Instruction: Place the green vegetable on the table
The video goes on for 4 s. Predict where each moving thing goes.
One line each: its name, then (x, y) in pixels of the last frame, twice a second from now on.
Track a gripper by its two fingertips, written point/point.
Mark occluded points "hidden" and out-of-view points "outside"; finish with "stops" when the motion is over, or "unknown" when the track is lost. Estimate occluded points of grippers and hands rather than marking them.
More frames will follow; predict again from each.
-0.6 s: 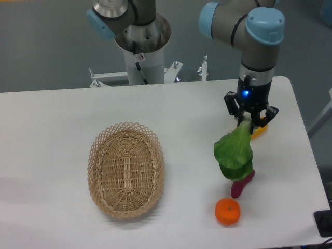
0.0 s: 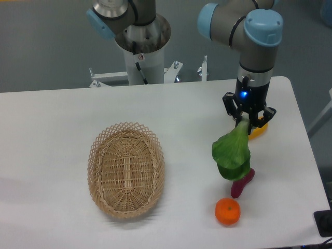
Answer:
green leafy vegetable: (233, 151) (225, 159) (218, 166) (211, 172) (213, 172) stops
gripper: (250, 132)/(237, 127) (242, 136)/(230, 131) (235, 147)/(225, 141) (230, 153)/(220, 147) (239, 155)/(216, 141) (255, 152)/(229, 139) (284, 132)/(254, 122) (296, 116)/(267, 102) (304, 108)/(275, 92)

